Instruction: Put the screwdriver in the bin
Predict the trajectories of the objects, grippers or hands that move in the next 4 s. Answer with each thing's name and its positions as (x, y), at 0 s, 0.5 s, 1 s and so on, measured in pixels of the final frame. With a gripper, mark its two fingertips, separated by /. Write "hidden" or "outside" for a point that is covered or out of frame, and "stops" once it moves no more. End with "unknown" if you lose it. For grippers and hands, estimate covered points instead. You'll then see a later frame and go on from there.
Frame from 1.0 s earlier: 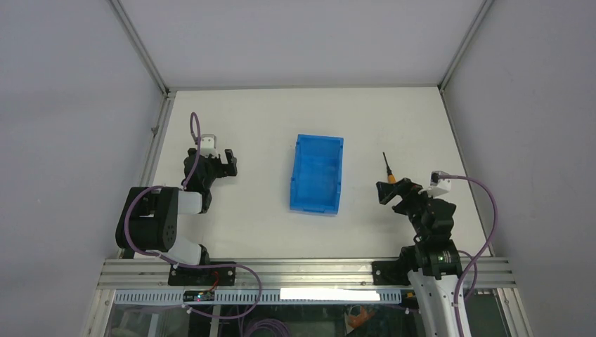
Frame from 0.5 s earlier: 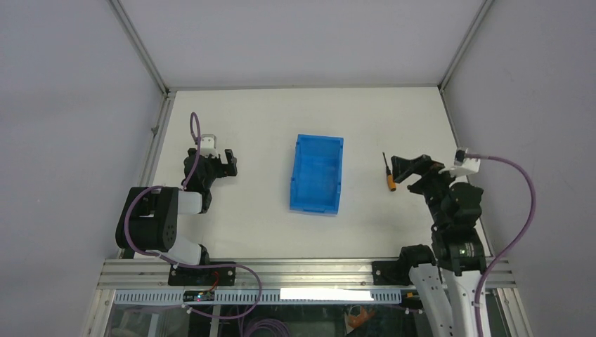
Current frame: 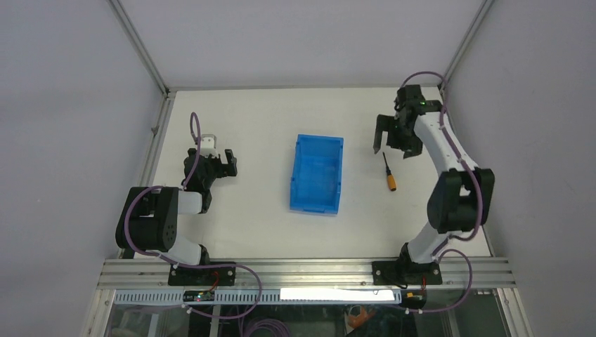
orange-handled screwdriver: (389, 172) (389, 172) (391, 161) (398, 143) (336, 141) (319, 170) (312, 180) stops
robot's right gripper: (377, 151)/(405, 156) (381, 181)/(402, 183) (390, 173)/(393, 173) (395, 153)/(399, 154) (332, 152)/(335, 153) (310, 180)/(314, 181) (309, 184)/(318, 185) (309, 154)/(338, 150) (365, 162)/(393, 163)

